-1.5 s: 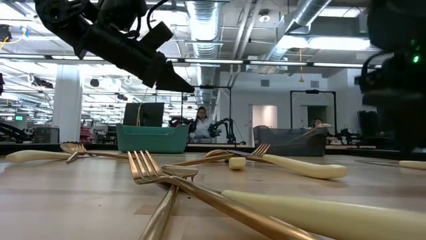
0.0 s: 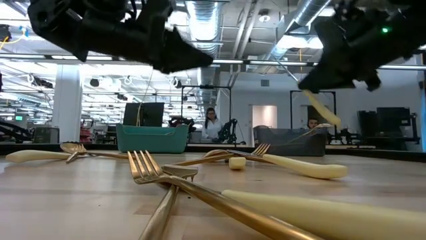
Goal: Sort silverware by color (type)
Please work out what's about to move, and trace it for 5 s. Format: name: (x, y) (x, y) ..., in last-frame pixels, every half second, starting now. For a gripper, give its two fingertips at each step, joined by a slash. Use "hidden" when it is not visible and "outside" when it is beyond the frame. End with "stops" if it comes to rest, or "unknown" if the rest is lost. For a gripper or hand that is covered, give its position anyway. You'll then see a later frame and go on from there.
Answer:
cream-handled knife: (310, 96) (295, 91) (280, 85) (247, 78) (138, 64) (30, 50) hidden hidden hidden hidden hidden
robot's left gripper: (211, 62)/(215, 58) (237, 44)/(250, 34) (239, 46)/(250, 37) (248, 40)/(248, 40) (229, 52)/(229, 52) (86, 10)/(86, 10) outside outside (68, 48)/(65, 36) (114, 54)/(118, 49) (131, 68)/(139, 66)
robot's right gripper: (296, 84)/(300, 85) (266, 72)/(269, 71) (255, 77)/(259, 75) (259, 70)/(263, 67) (252, 59)/(261, 58) (261, 63)/(270, 63) (259, 84)/(268, 84) (258, 83)/(267, 83) (256, 90)/(263, 91) (279, 119)/(285, 119) (266, 111)/(271, 113)

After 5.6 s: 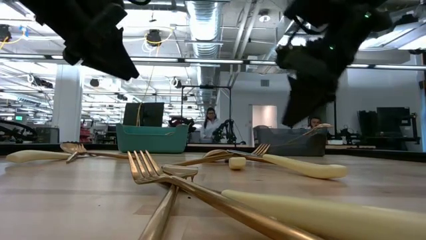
cream-handled knife: (293, 164) (293, 164) (293, 164) (293, 164) (298, 156) (291, 110) (312, 21) (292, 9) (273, 19) (268, 25) (260, 32)
robot's left gripper: (130, 78)/(138, 76) (134, 73)/(142, 73) (134, 76)/(142, 76) (134, 77)/(141, 77) (133, 79)/(140, 79) (134, 78)/(141, 78) (173, 48)/(177, 46) outside outside outside outside
robot's right gripper: (286, 126)/(292, 128) (328, 136)/(334, 139) (281, 148)/(287, 151) (268, 156)/(272, 159) (271, 167)/(274, 167) (255, 100)/(257, 101) outside outside outside outside outside

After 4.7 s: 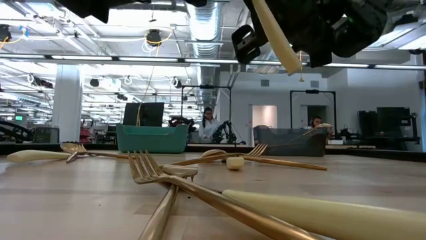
cream-handled knife: (268, 25) (255, 35) (170, 63) hidden hidden hidden hidden hidden hidden hidden hidden
gold fork: (217, 157) (217, 157) (217, 157) (217, 157) (217, 157) (217, 157) (217, 157) (216, 157) (206, 154) (195, 149) (183, 126)
robot's left gripper: outside outside (175, 14)/(175, 14) (53, 6)/(53, 6) outside outside (98, 63)/(95, 57) (128, 72)/(130, 70) (141, 76)/(145, 75) (147, 74)/(151, 72) (174, 70)/(175, 68)
robot's right gripper: outside outside/(231, 7) (216, 66)/(215, 80) (217, 73)/(217, 86) (218, 75)/(218, 88) (220, 78)/(220, 91) (246, 133)/(250, 140) (257, 132)/(263, 138) (258, 148)/(263, 153) (249, 140)/(249, 140) (231, 98)/(231, 98)

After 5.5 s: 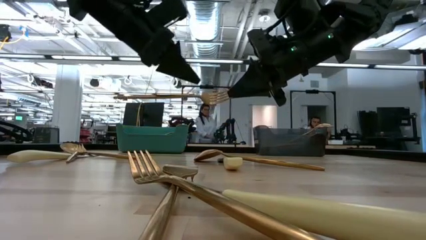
gold fork: (176, 97) (176, 94) (176, 93) (176, 95) (164, 106) hidden hidden hidden hidden hidden hidden
robot's left gripper: (197, 81)/(199, 82) (189, 90)/(190, 92) (188, 96)/(188, 96) (190, 96)/(191, 96) (173, 106)/(174, 106) (167, 110)/(169, 112) (178, 84)/(180, 80) (181, 67)/(183, 64) (184, 100)/(186, 100) (188, 93)/(190, 93) (186, 95)/(189, 94)
robot's right gripper: (228, 95)/(229, 95) (226, 91)/(227, 91) (226, 86)/(227, 87) (234, 101)/(240, 105) (235, 99)/(241, 104) (234, 99)/(240, 103) (244, 112)/(249, 114) (286, 79)/(290, 82) (318, 98)/(323, 101) (257, 128)/(260, 131) (245, 156)/(246, 157)

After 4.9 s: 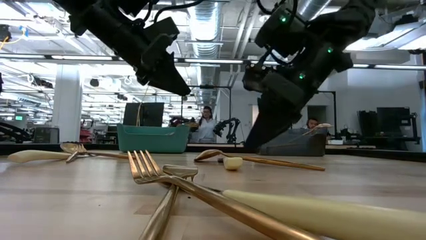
gold spoon: (256, 160) (255, 156) (241, 100) (233, 70) (225, 69) (211, 72) (211, 75) (212, 74) (228, 51) (232, 35) (225, 32)
robot's left gripper: (186, 95)/(189, 93) (185, 96)/(188, 95) (188, 94)/(192, 92) (216, 39)/(219, 35) (219, 36)/(219, 35) (203, 67)/(202, 67) (206, 61)/(206, 61) (206, 60)/(206, 60) (209, 55)/(210, 55) (222, 37)/(224, 31) (232, 60)/(233, 60)
robot's right gripper: (244, 150)/(246, 152) (243, 167)/(244, 167) (228, 83)/(230, 83) (225, 66)/(226, 65) (220, 65)/(224, 65) (230, 31)/(235, 39) (212, 24)/(212, 30) (202, 49)/(202, 50) (220, 8)/(221, 9) outside outside

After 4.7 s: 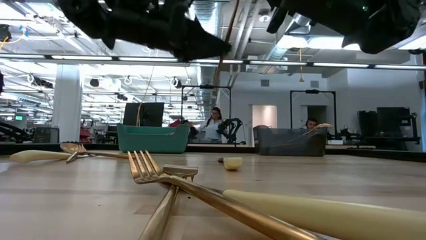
gold spoon: (229, 32) (222, 33) (215, 36) (210, 49) (206, 60) (204, 65) (211, 65) (237, 74) (275, 89) (298, 100) (298, 106)
robot's left gripper: (228, 53)/(231, 49) (227, 58)/(227, 58) (209, 76)/(209, 76) (201, 90)/(201, 90) (196, 96)/(196, 96) (191, 102)/(191, 102) (193, 102)/(193, 102) (181, 101)/(184, 103) (176, 101)/(180, 102) stops
robot's right gripper: outside outside (238, 1)/(236, 8) (237, 31)/(237, 38) (251, 12)/(246, 30) (235, 22)/(233, 34) (230, 25)/(230, 26) (257, 30)/(257, 30) (305, 57)/(305, 58) (311, 72)/(311, 73) (310, 80)/(311, 82)

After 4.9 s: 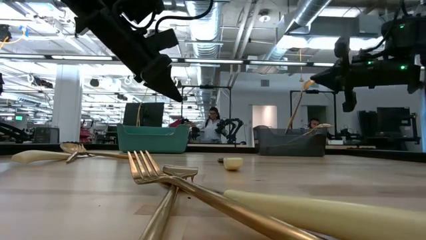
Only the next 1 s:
gold spoon: (298, 104) (300, 115) (298, 130)
robot's right gripper: (310, 78)/(311, 79) (314, 94)/(315, 96) (316, 97)/(319, 102)

